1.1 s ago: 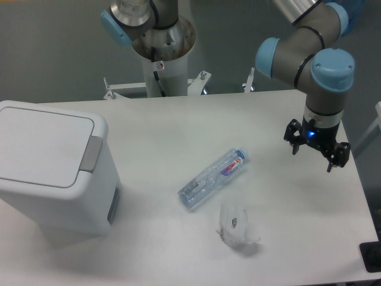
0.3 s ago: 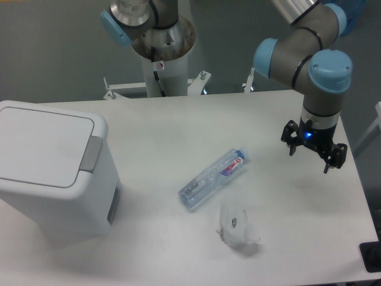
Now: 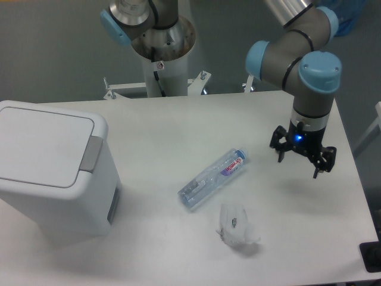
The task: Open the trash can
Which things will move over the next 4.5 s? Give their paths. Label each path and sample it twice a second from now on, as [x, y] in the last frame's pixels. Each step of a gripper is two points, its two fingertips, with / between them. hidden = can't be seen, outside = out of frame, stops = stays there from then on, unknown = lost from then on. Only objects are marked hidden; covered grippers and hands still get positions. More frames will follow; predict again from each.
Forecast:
white trash can lid: [42, 147] [42, 147] [42, 147] [42, 147] [42, 147] [42, 147] [11, 117] [4, 110] stops
gripper: [315, 176]/[282, 162] [277, 193]/[240, 184] [222, 194]/[180, 181] [156, 180]/[112, 158] [137, 179]/[96, 156] [130, 181]/[90, 158] [130, 183]/[91, 159] [144, 181]/[102, 158] [249, 176]/[206, 162] [310, 170]/[271, 160]

